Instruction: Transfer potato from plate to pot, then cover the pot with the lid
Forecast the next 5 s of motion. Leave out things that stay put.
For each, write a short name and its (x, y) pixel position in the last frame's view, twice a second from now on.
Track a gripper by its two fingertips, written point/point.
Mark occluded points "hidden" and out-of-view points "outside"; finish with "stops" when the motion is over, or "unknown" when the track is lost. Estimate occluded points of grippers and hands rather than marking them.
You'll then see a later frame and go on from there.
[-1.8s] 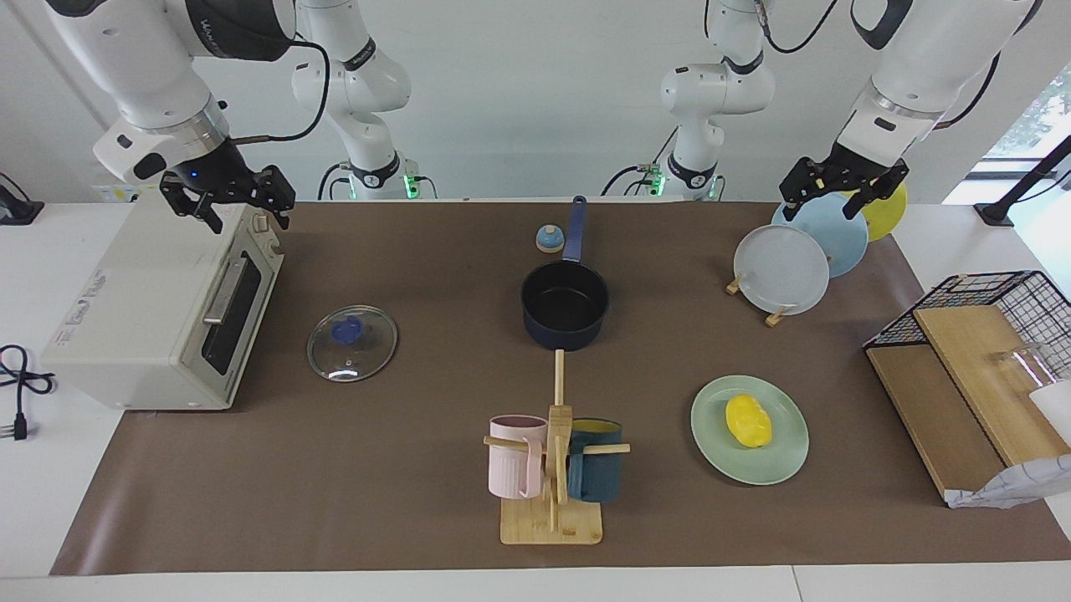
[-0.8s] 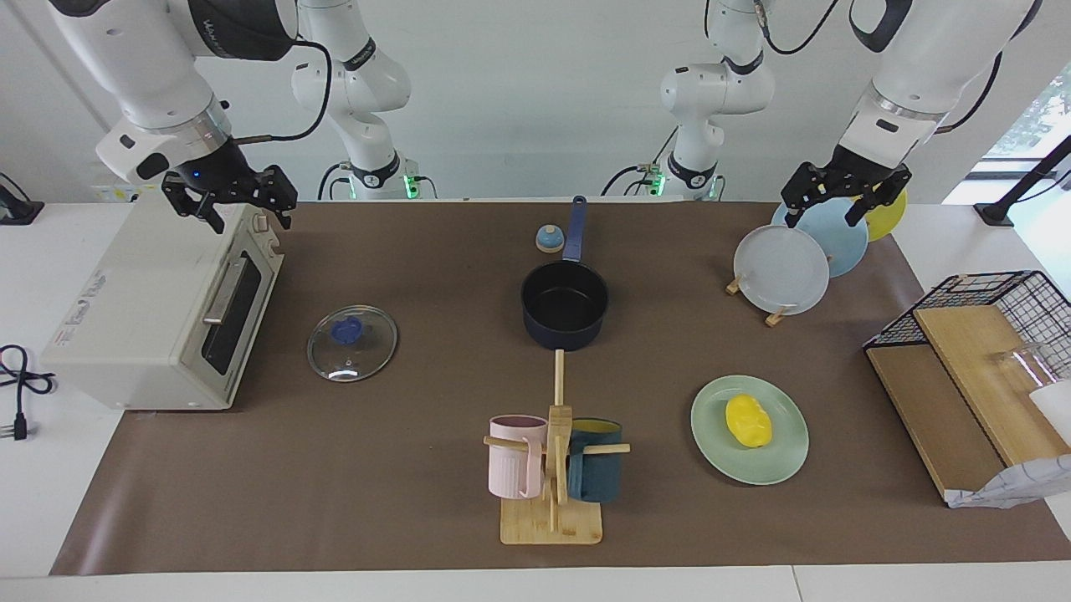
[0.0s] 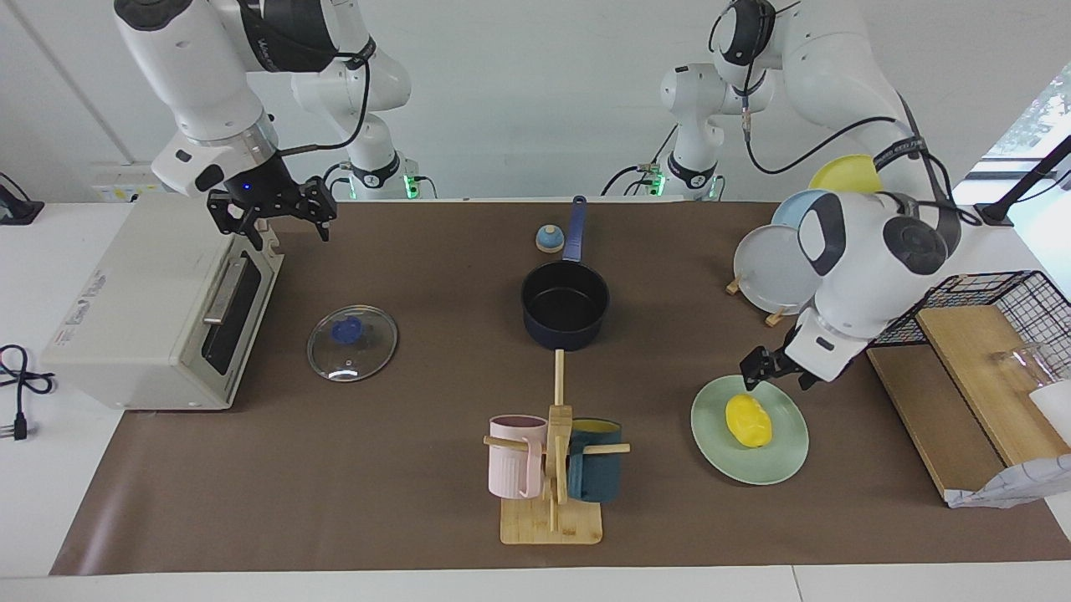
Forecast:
yellow potato: (748, 420) (749, 422) (750, 423) (751, 424) (763, 421) (711, 327) (618, 275) (577, 290) (573, 304) stops
glass lid with blue knob: (351, 343) (351, 343) (351, 343) (351, 343) (351, 343) (351, 343) (351, 343) (351, 342) (367, 333) (389, 325) (400, 324)
robot's left gripper: (751, 389)/(801, 387) (734, 426)/(782, 423) (731, 427)/(778, 422) (730, 430)/(777, 425) (742, 431)/(775, 427) (728, 333)/(764, 327) (580, 277)/(614, 274) (556, 299)/(586, 296) (556, 316)/(586, 313) (552, 312)/(582, 310) (546, 307)/(577, 305)
robot's right gripper: (263, 247)/(324, 239) (299, 297)/(354, 286) (321, 336)/(370, 323) (328, 338)/(374, 325) (330, 338)/(375, 326) (326, 338)/(371, 326) (331, 338)/(367, 328) (334, 337)/(365, 327) (340, 328)/(374, 317) (372, 317)/(406, 307) (381, 317)/(416, 306)

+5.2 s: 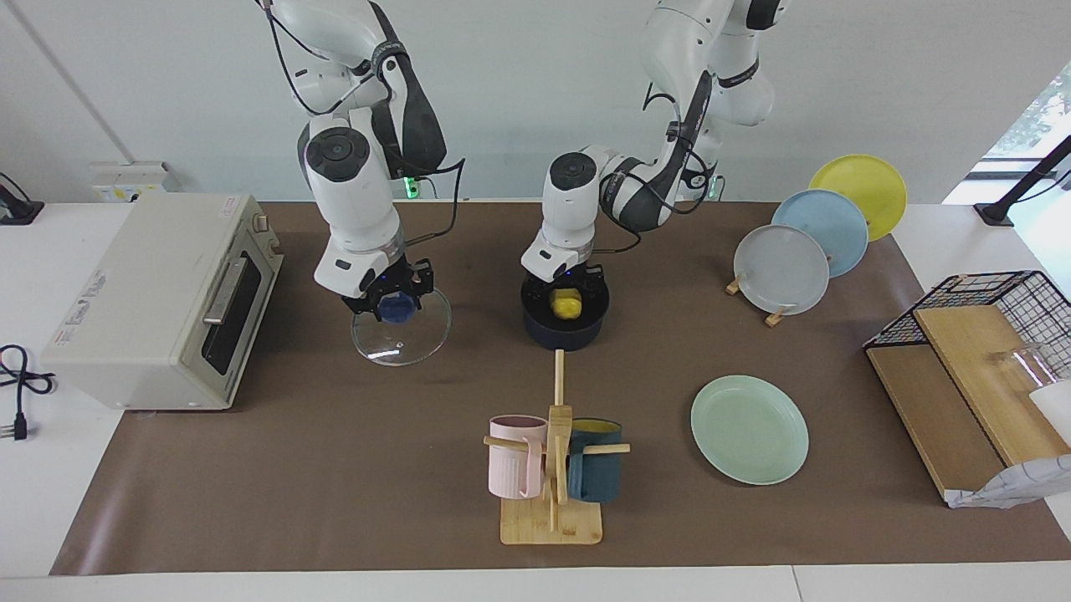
glass lid with blue knob: (402, 324) (407, 323) (466, 305) (542, 286) (570, 292) stops
robot's left gripper: (541, 305)/(583, 303) (606, 283)/(657, 280) (754, 247)/(812, 246) (786, 223)/(846, 221) (778, 219)/(836, 218) (790, 222)/(847, 220) (793, 215)/(850, 213) (791, 208)/(847, 206) stops
robot's right gripper: (381, 317)/(416, 307) (382, 317)/(417, 307) (448, 293)/(484, 288) (527, 272)/(561, 271) (554, 278)/(587, 278) (552, 284)/(584, 284) (550, 282)/(582, 282) (550, 284)/(582, 284) (551, 285)/(583, 285) (551, 285)/(583, 285) (539, 287)/(586, 288)

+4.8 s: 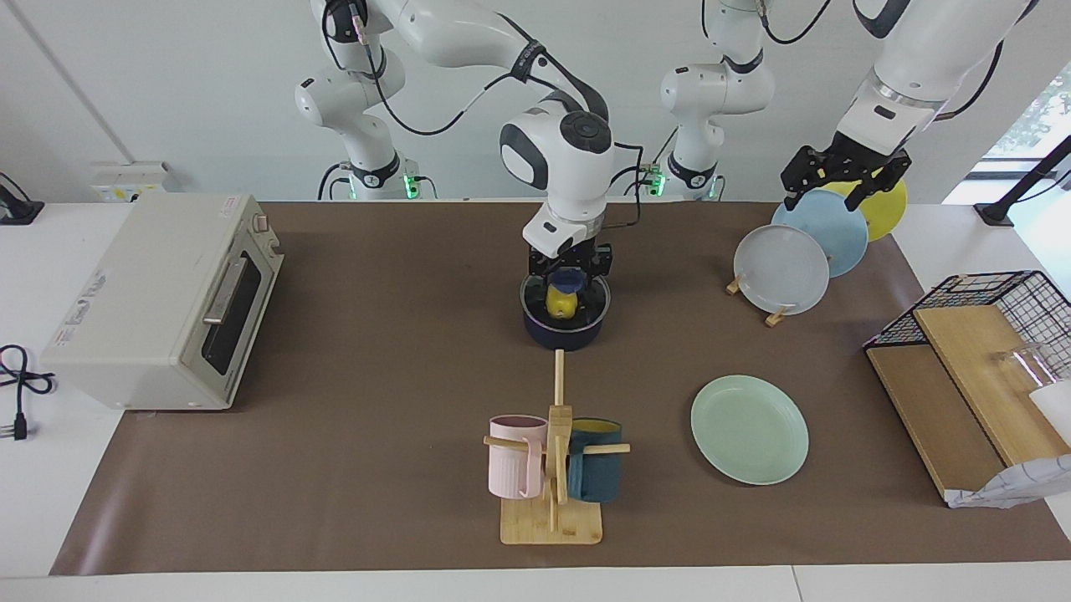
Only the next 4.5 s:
robot's right gripper: (547, 286)/(584, 287) (523, 289)/(572, 292) (427, 277)/(484, 277) (308, 222)/(370, 220) (284, 209)/(345, 207) (258, 208)/(319, 207) (256, 209)/(317, 208) (234, 209)/(295, 210) stops

